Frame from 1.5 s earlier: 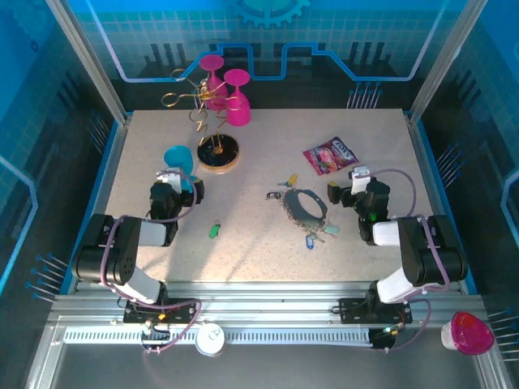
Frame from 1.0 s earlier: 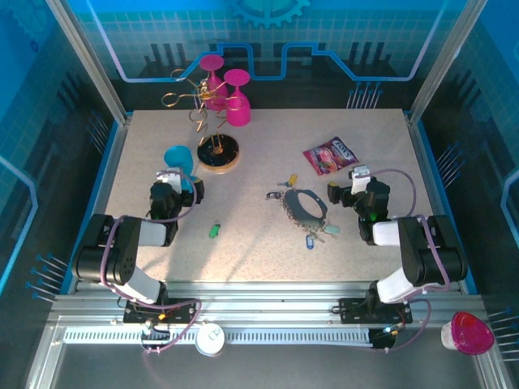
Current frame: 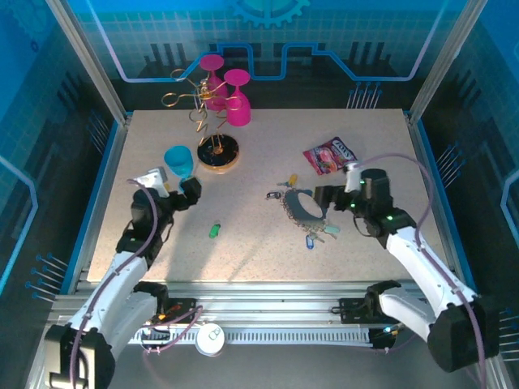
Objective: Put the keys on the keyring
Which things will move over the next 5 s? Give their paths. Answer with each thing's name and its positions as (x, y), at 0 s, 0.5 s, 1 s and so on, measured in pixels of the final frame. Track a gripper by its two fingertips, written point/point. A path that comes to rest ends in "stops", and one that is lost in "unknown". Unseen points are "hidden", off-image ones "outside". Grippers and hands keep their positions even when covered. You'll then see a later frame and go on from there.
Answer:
metal keyring plate with keys: (304, 209) (304, 209) (304, 209) (302, 210) (299, 211) (296, 223) stops
robot's left gripper: (169, 186)/(194, 179) (221, 206)/(244, 199) (234, 206)/(256, 198) (236, 206)/(258, 198) (234, 205)/(257, 196) (229, 203)/(252, 195) (229, 197)/(251, 195) (249, 225)/(268, 220) (255, 231)/(271, 225) (247, 229)/(264, 223) (248, 225)/(265, 220)
robot's right gripper: (318, 189)/(341, 188) (294, 207)/(305, 208) (294, 211)/(300, 212) (291, 212)/(293, 212) (289, 214)/(290, 214) (289, 235)/(290, 235) (286, 226)/(295, 224) (299, 229)/(307, 230) (317, 232)/(324, 234) (323, 218)/(331, 220) (317, 221)/(323, 221)

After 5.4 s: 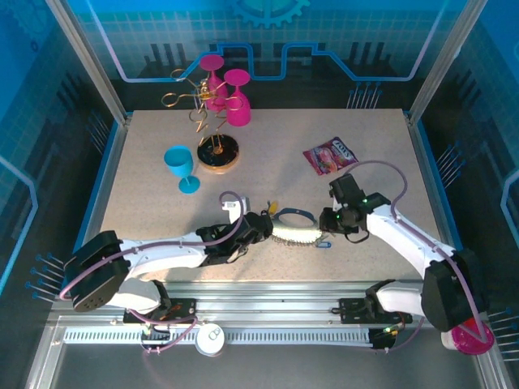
metal keyring plate with keys: (296, 227) (296, 227) (295, 227) (294, 229) (293, 233) (292, 237) (278, 230) (275, 214) (275, 229) (271, 231) (266, 234)
robot's left gripper: (248, 225)/(266, 220) (252, 229)/(269, 224) (251, 229)/(268, 224) (249, 227)/(266, 222) (248, 227)/(265, 222) (245, 225)/(262, 221) (223, 200)/(243, 199) (237, 179)/(253, 194) (248, 185)/(253, 195) (258, 214)/(258, 220) (259, 219)/(259, 225)
robot's right gripper: (323, 226)/(332, 227) (315, 241)/(321, 244) (317, 236)/(321, 239) (318, 235)/(321, 237) (321, 233)/(326, 236) (323, 233)/(323, 233) (297, 207)/(298, 207) (281, 199)/(282, 199) (276, 210)/(276, 209) (269, 219)/(270, 218) (265, 223)/(265, 223)

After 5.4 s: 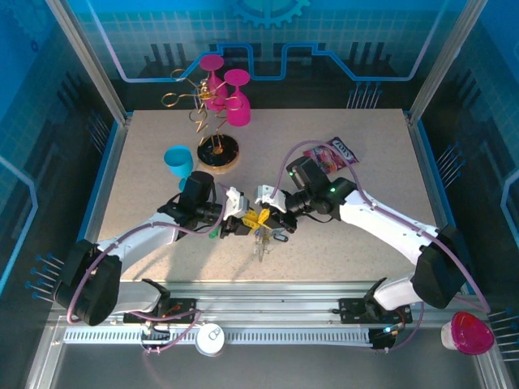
robot's right gripper: (261, 223)/(261, 222) (265, 223)/(266, 212) (265, 226)/(266, 218) (264, 228)/(265, 220) (264, 231)/(265, 224) (263, 229)/(263, 228) (263, 230)/(262, 229) (265, 234)/(266, 225) (263, 228)/(263, 222) (263, 226)/(263, 225) (259, 226)/(259, 226)

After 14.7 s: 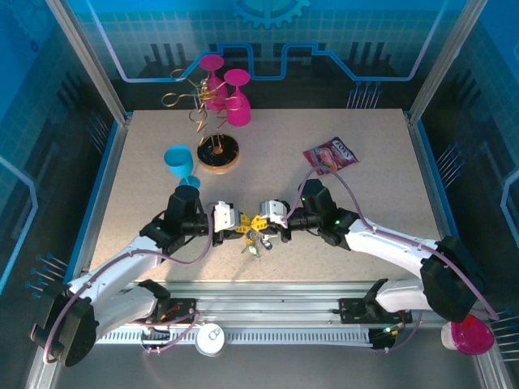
metal keyring plate with keys: (255, 239) (254, 239) (249, 226) (245, 211) (241, 196) (240, 194) (239, 194) (239, 196) stops
key with green tag: hidden hidden (214, 230) hidden hidden hidden hidden hidden hidden hidden (267, 246)
robot's left gripper: (250, 223)/(251, 228) (251, 225)/(251, 225) (243, 207)/(243, 207) (232, 189)/(233, 190) (231, 179)/(231, 179) (229, 177)/(230, 177) (229, 177)/(230, 177) (231, 180)/(231, 180) stops
robot's right gripper: (253, 226)/(253, 225) (253, 226)/(253, 219) (273, 209)/(277, 200) (233, 254)/(236, 244) (200, 242)/(208, 232) (205, 231)/(212, 224) (235, 239)/(237, 237) (262, 243)/(270, 236) (263, 239)/(274, 233) (258, 241)/(266, 235) (259, 240)/(264, 236)

